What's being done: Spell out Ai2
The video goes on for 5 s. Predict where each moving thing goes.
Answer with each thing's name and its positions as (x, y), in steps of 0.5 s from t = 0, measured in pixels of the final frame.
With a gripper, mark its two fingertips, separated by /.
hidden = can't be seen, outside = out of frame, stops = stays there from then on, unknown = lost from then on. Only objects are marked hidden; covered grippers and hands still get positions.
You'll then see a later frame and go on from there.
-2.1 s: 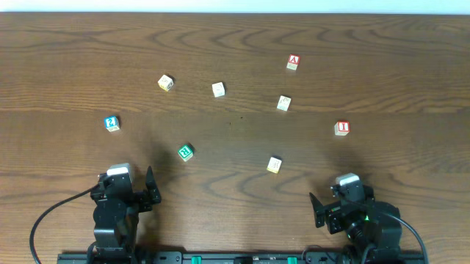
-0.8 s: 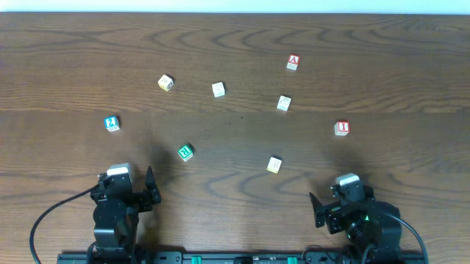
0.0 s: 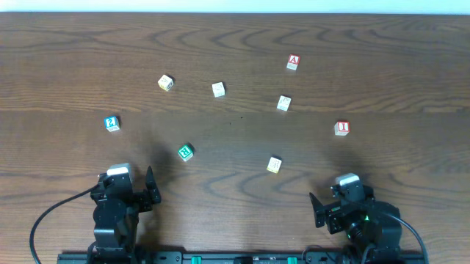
robot's right gripper: (312, 195)/(347, 183) (310, 171)/(346, 159) (325, 154)/(354, 155) (330, 130)/(363, 140) (323, 117)/(357, 114) (327, 133)/(356, 131) (334, 127)/(349, 126) (337, 127)/(346, 126) (334, 93)/(342, 92) (258, 72)/(267, 70) (234, 107)/(242, 106)

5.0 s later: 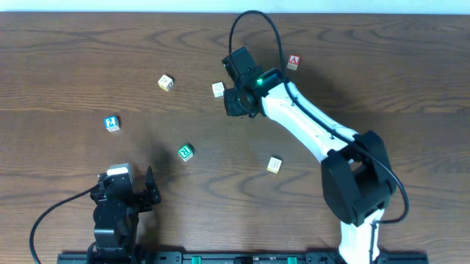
robot's right gripper: (234, 106)/(242, 105) (238, 110)/(246, 110) (239, 114)/(247, 114) (237, 114)/(248, 114) (236, 114)/(248, 114) (233, 112)/(249, 113) (231, 115)/(248, 117) (234, 113)/(247, 114) (234, 115)/(249, 112) (238, 115)/(248, 111) (238, 117)/(254, 107)

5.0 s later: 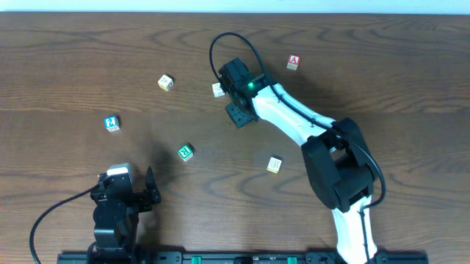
robot's right gripper: (238, 117)/(254, 107) (229, 113)/(250, 109) (232, 107)/(249, 110) (234, 105)/(248, 109) (237, 107)/(247, 110) (240, 108)/(251, 108) (236, 112)/(259, 108) (236, 108)/(256, 108) (240, 102)/(258, 107) (239, 106)/(256, 111) (242, 108)/(251, 110)

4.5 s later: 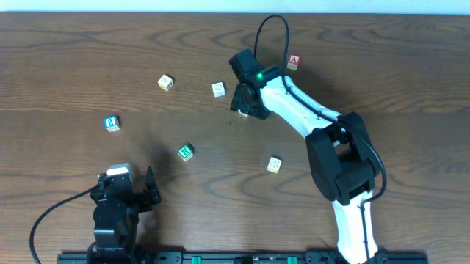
robot's right gripper: (239, 106)/(256, 111) (242, 108)/(251, 110) (238, 114)/(248, 114) (236, 121)/(246, 121) (237, 118)/(247, 119) (233, 118)/(251, 119) (221, 58)/(257, 60) (245, 38)/(279, 38) (284, 35)/(314, 41) (281, 49)/(307, 53) (281, 57)/(306, 61)

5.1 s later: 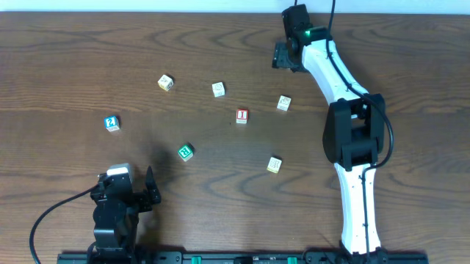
robot's right gripper: (282, 60)/(306, 64) (283, 62)/(303, 65) (286, 63)/(299, 65) (287, 62)/(298, 64) (291, 42)/(300, 44) (241, 58)/(250, 58) (238, 66)/(246, 66) (217, 104)/(226, 103) (218, 114)/(227, 113) (216, 118)/(224, 118) (220, 117)/(229, 117)

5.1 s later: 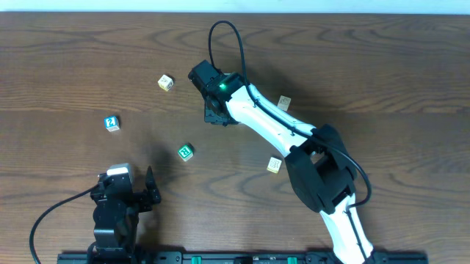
robot's left gripper: (116, 166)/(154, 164) (116, 166)/(154, 164) (116, 166)/(154, 164) (116, 166)/(154, 164) (116, 166)/(154, 164) (116, 166)/(154, 164) (116, 166)/(154, 164) (116, 166)/(154, 164) (116, 166)/(154, 164) (120, 163)/(157, 162) (148, 152)/(174, 154)
robot's right gripper: (221, 116)/(229, 116) (223, 116)/(231, 116) (223, 118)/(231, 119) (222, 118)/(230, 119) (220, 118)/(232, 118) (219, 115)/(233, 116) (217, 89)/(233, 88) (244, 56)/(280, 51) (258, 170)/(293, 153) (280, 196)/(323, 173) (277, 187)/(321, 165)

